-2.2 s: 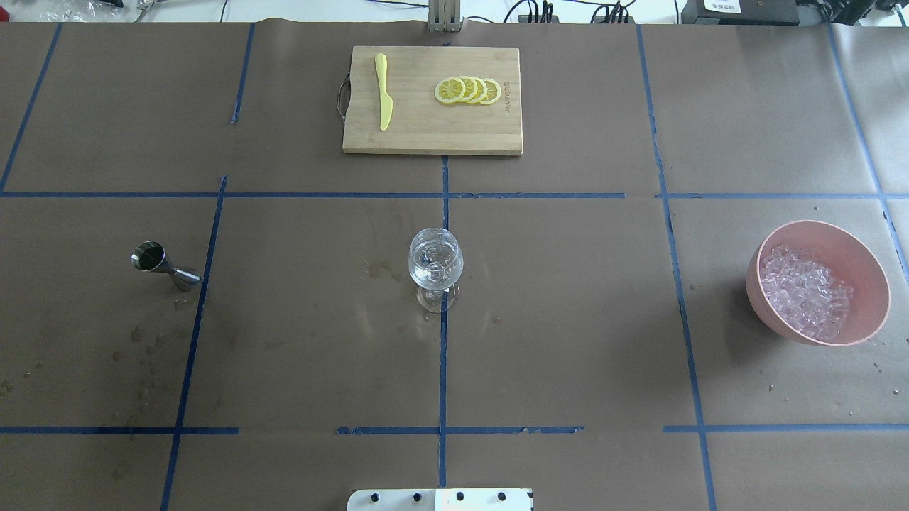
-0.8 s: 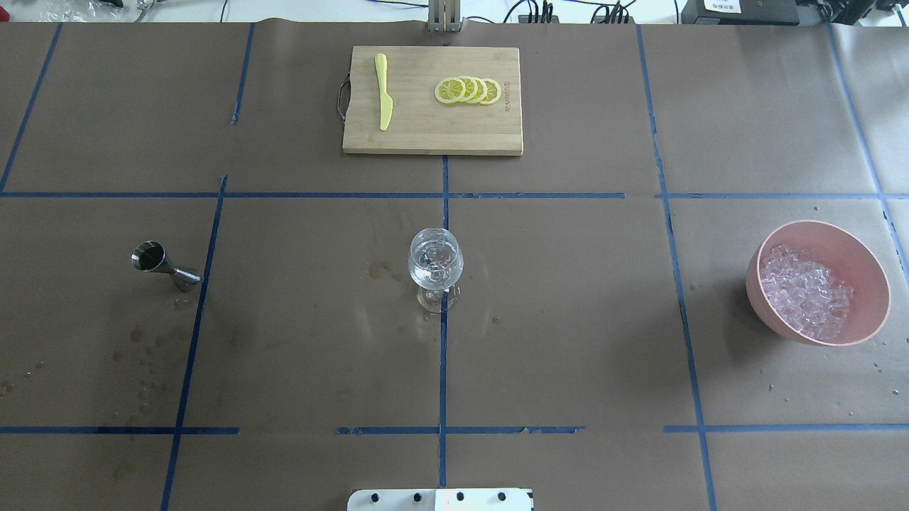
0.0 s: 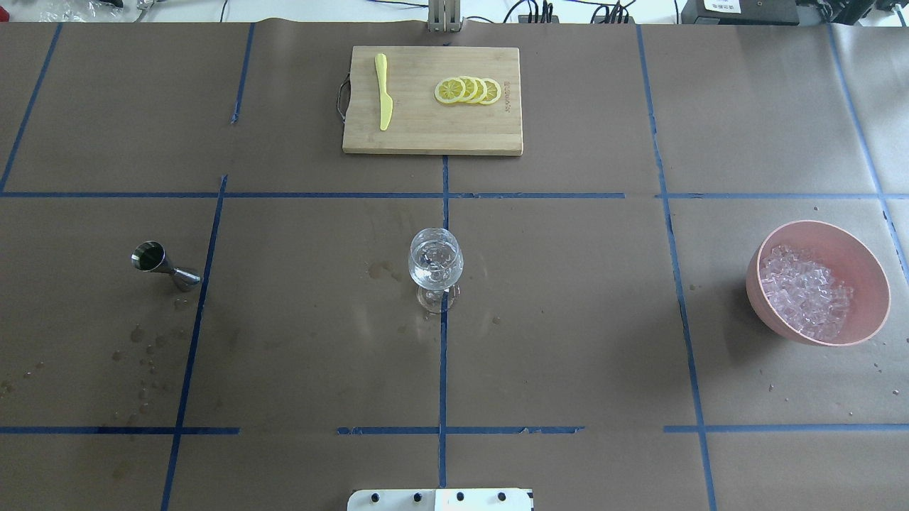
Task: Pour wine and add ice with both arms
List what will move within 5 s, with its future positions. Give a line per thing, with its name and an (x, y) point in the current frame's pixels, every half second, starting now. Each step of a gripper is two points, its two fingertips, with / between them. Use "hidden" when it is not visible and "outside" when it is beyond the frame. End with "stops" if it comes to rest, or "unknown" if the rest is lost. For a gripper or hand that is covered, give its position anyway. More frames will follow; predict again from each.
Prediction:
robot's left gripper: outside/(1, 173) (86, 189)/(126, 210) (107, 233)/(154, 249) (107, 244)/(161, 258) (111, 272)/(165, 281) (125, 275)/(179, 282) (144, 271)/(194, 276) (157, 269)/(194, 273) (157, 269)/(192, 273) stops

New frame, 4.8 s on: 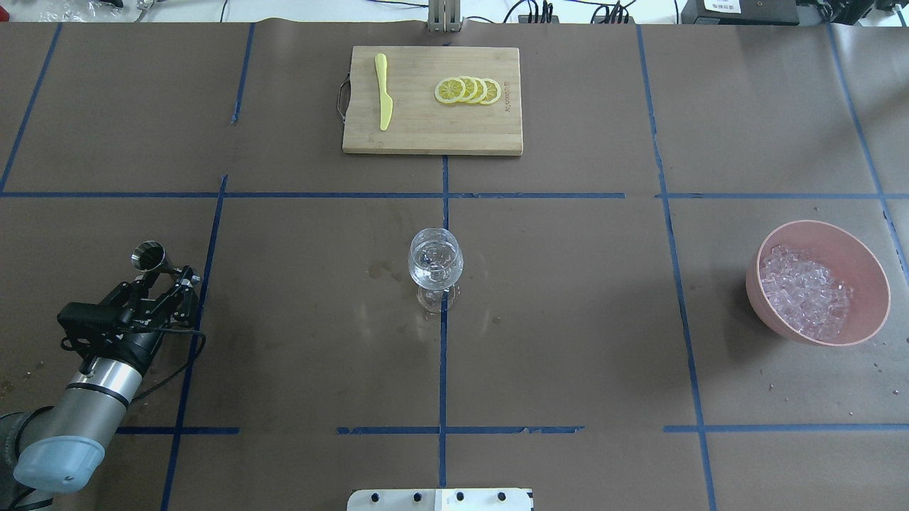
steel jigger: (163, 265) (163, 265) (163, 265) (163, 261) (171, 251) (217, 231) (252, 217) (278, 214) (304, 210) (330, 212) (361, 220)
robot's left gripper: (160, 266)/(190, 268) (159, 263)/(191, 266) (165, 261)/(187, 263) (168, 258)/(180, 259) (185, 248)/(197, 248) (230, 227)/(242, 229) (273, 207)/(286, 210) (295, 199)/(309, 204) (311, 200)/(326, 206) (334, 208)/(348, 215) (359, 214)/(371, 223)

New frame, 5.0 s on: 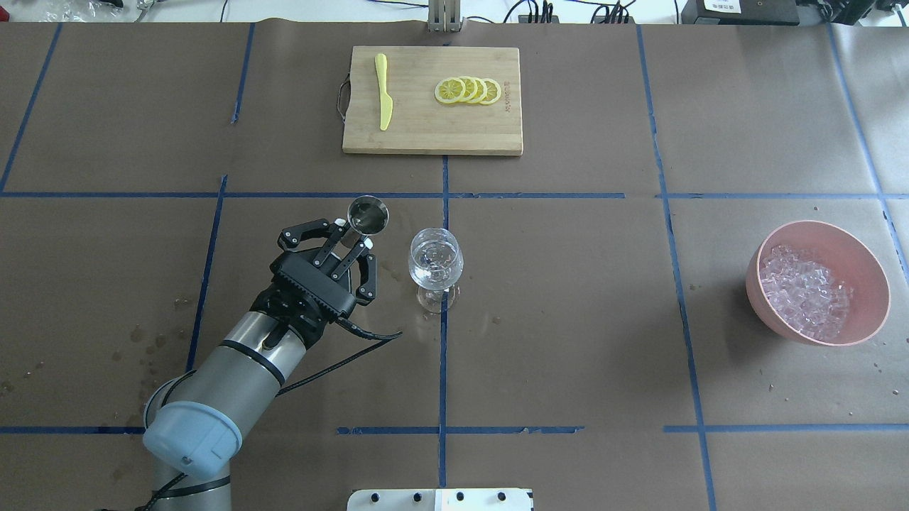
steel jigger: (364, 221) (381, 229) (384, 224) (388, 220) (399, 215) (397, 213) (396, 209) (398, 204) (401, 201) (372, 196) (343, 192)
robot's left gripper: (362, 215)/(374, 225) (382, 223)/(391, 234) (382, 219)/(389, 231) (378, 212)/(384, 225) (389, 205)/(393, 219) (384, 204)/(386, 218) (386, 199)/(385, 213) (394, 196)/(390, 210) (401, 193)/(394, 206) (376, 180)/(371, 194) (332, 176)/(333, 191)

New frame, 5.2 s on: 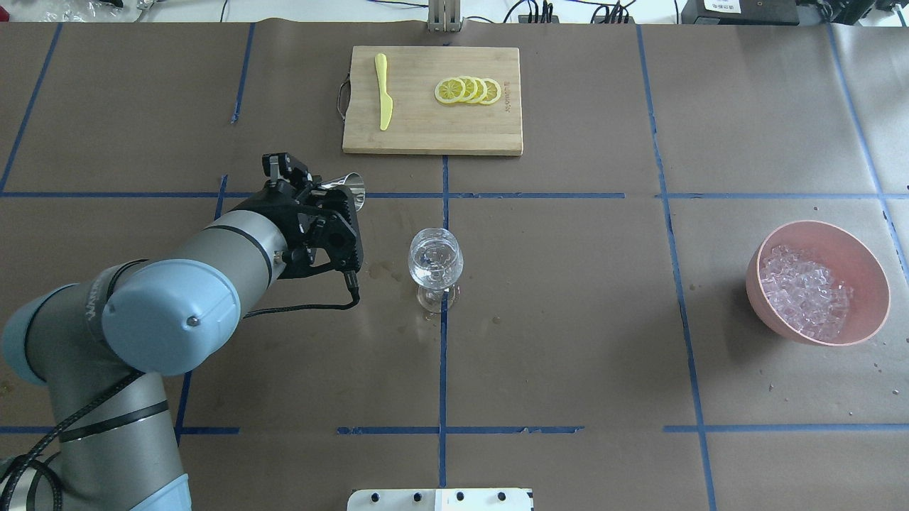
steel jigger: (332, 190) (277, 204) (221, 213) (163, 217) (129, 236) (98, 257) (90, 267) (91, 270) (85, 269) (83, 277) (81, 286)
robot's left gripper: (315, 182)/(318, 196) (260, 203)/(267, 216) (216, 221)/(228, 229) (169, 221)/(182, 224) (97, 230)/(109, 231) (97, 258)/(109, 260) (103, 267)/(115, 269) (104, 268)/(115, 269) (99, 268)/(110, 269) (94, 272)/(106, 273) (92, 280)/(104, 281)

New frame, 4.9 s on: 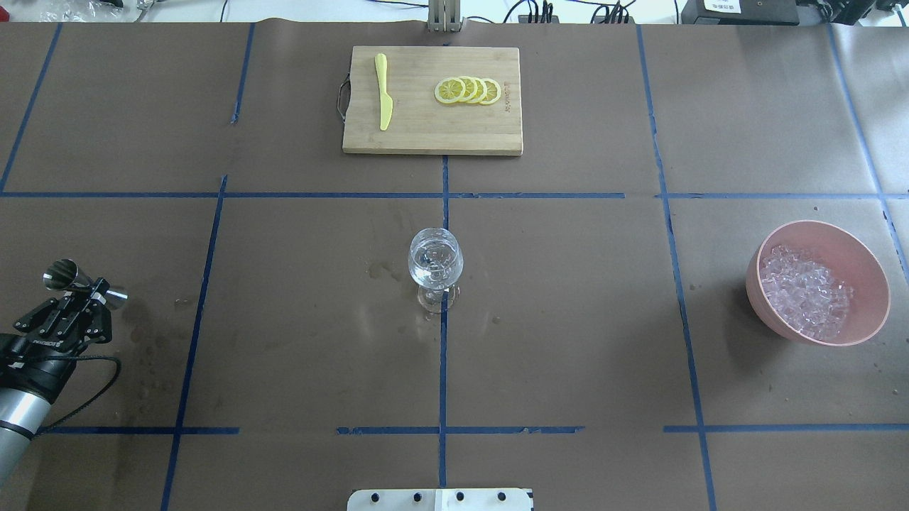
steel jigger: (81, 284) (84, 293) (86, 302) (89, 308) stops
robot's left gripper: (93, 279)/(105, 280) (90, 286)/(103, 288) (97, 296)/(109, 297) (101, 303)/(113, 304) (101, 306)/(116, 308) (97, 309)/(125, 313) (67, 318)/(116, 328) (59, 341)/(103, 360) outside/(44, 362) outside/(1, 335) outside
robot's right gripper: outside outside outside outside outside outside outside outside outside (889, 197)/outside (831, 229)/(878, 220)

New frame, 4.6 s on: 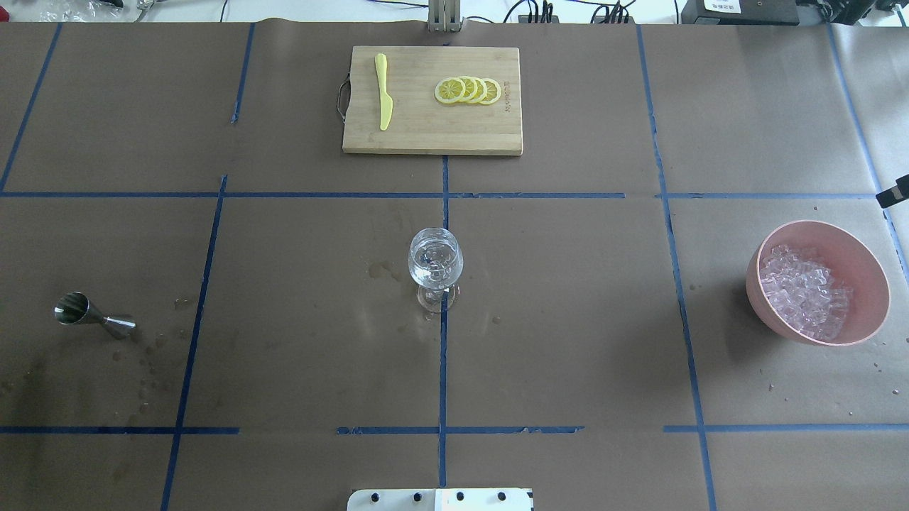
clear ice cube: (802, 287) (802, 287) (802, 287) (802, 287) (801, 273) (798, 251) (721, 211) (557, 207) (440, 217) (418, 241) (433, 258)
robot's right gripper: (876, 203)/outside (817, 241)/(864, 230) (773, 273)/(821, 262) (792, 291)/(824, 284) (803, 290)/(816, 287) (802, 271)/(815, 268) (715, 220)/(728, 221) (553, 213)/(567, 219) (423, 228)/(439, 236) (406, 224)/(435, 238) (401, 214)/(461, 243)

